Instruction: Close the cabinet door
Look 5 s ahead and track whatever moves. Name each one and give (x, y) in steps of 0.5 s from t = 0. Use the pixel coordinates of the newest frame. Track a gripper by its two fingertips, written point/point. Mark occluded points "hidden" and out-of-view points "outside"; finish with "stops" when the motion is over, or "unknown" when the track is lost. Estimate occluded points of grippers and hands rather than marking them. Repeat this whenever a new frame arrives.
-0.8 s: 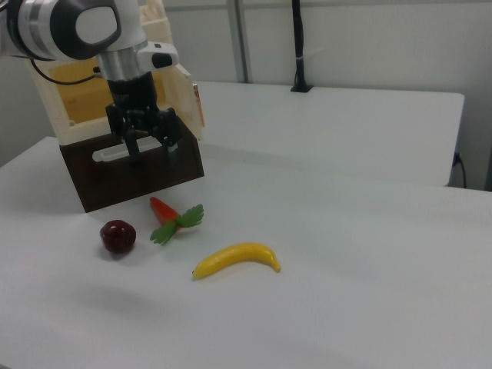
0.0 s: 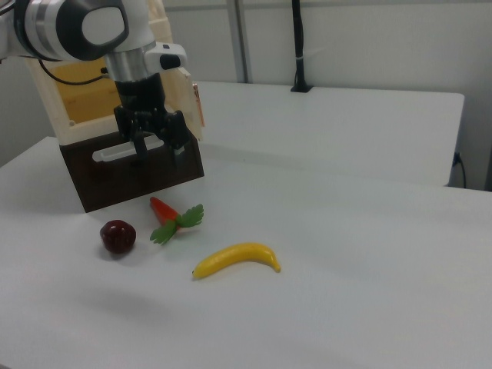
cream cabinet door with copper handle: (181, 91) (181, 91) (181, 91) (181, 91) (181, 91) (168, 92) (147, 93) (127, 94) (116, 88) (113, 85) (113, 85)
gripper: (179, 164)/(147, 157) (171, 168)/(161, 166) (171, 162)/(170, 162) (197, 102)/(197, 102) (206, 58)/(206, 58) (210, 72)/(209, 71) (185, 72)/(185, 71) (137, 75)/(137, 75) (97, 69)/(97, 69) (101, 76)/(101, 76) (136, 129)/(136, 129)

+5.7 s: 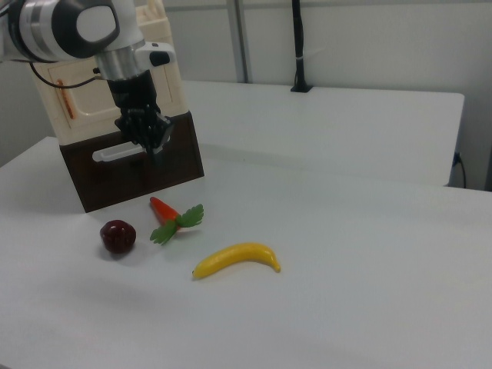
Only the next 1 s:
gripper: (159, 163)/(159, 163) (164, 164)/(154, 161) (169, 159)/(136, 152)

